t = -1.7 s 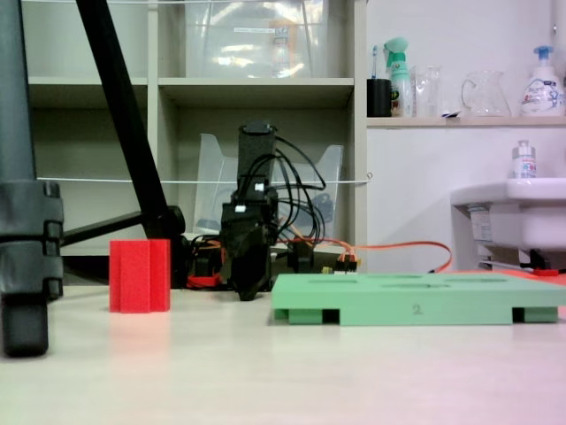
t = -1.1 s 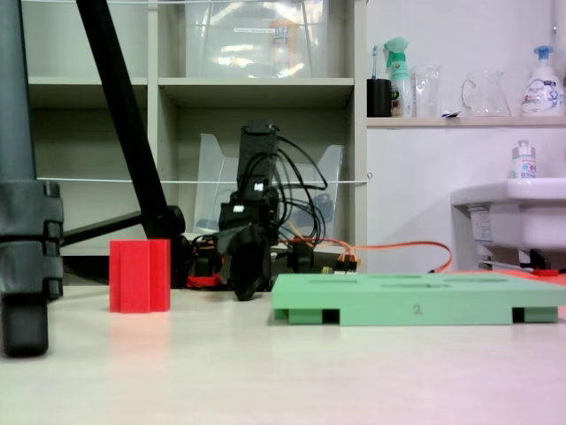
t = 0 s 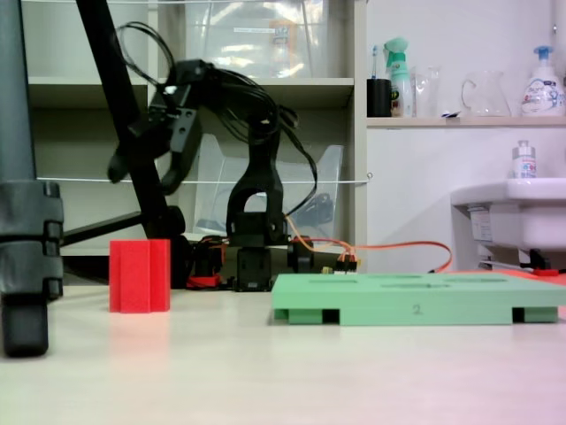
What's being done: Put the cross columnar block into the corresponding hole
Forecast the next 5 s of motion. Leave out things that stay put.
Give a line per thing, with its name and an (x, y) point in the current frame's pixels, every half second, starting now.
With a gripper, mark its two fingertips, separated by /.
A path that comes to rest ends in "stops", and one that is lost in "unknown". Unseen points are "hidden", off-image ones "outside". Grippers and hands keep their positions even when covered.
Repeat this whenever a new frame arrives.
red cross-shaped block: (140, 275) (140, 275) (140, 275) (138, 273) (179, 261) (287, 235) (395, 209) (405, 236) (410, 240) (414, 252) (415, 252)
gripper: (115, 187)/(154, 193) (102, 220)/(162, 225) (103, 237)/(164, 241) (109, 261)/(162, 263) (130, 249)/(179, 250) (237, 178)/(287, 173) (365, 195)/(413, 184) (375, 220)/(423, 209) (379, 224)/(429, 210) (385, 242)/(435, 226) (385, 250)/(437, 234)

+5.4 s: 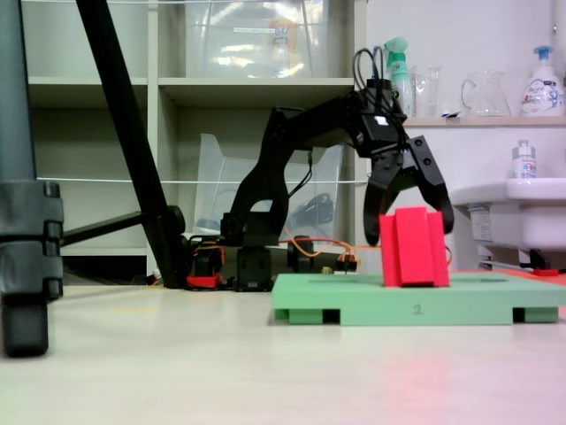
red cross-shaped block: (414, 251) (415, 251) (415, 250) (415, 249) (408, 240) (401, 232) (396, 227) (403, 239) (408, 245) stops
gripper: (386, 252)/(437, 236) (391, 254)/(442, 238) (392, 257)/(443, 242) (386, 248)/(438, 232) (386, 245)/(438, 226) (382, 225)/(434, 207) (369, 218)/(420, 204) (375, 236)/(426, 227) (377, 233)/(429, 223) (381, 227)/(432, 217) (393, 221)/(443, 213)

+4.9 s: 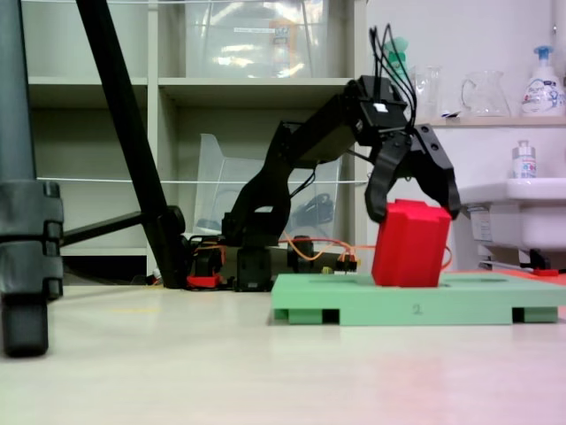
red cross-shaped block: (411, 245) (418, 245) (414, 245) (413, 245) (413, 245) (414, 245) (410, 247) (406, 247) (406, 248) (415, 269) (415, 277)
gripper: (391, 221)/(441, 213) (407, 216)/(454, 212) (393, 217)/(441, 212) (385, 222)/(436, 214) (390, 215)/(439, 211) (388, 218)/(437, 214) (371, 250)/(423, 242) (370, 259)/(421, 254) (372, 264)/(422, 259) (386, 270)/(438, 259) (377, 288)/(437, 279)

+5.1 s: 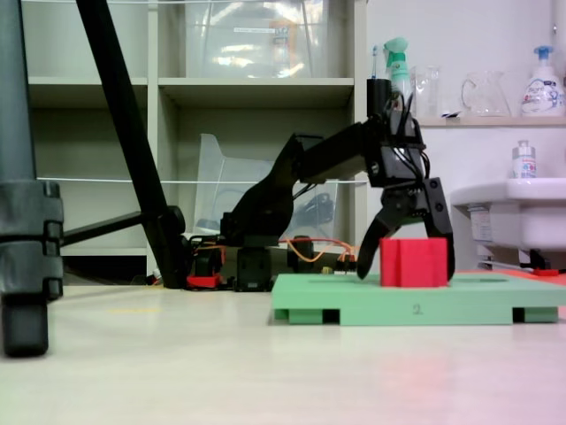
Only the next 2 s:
gripper: (373, 281)/(436, 271) (281, 97)/(339, 107) (151, 117)/(202, 147) (221, 233)/(233, 267) (236, 278)/(243, 303)

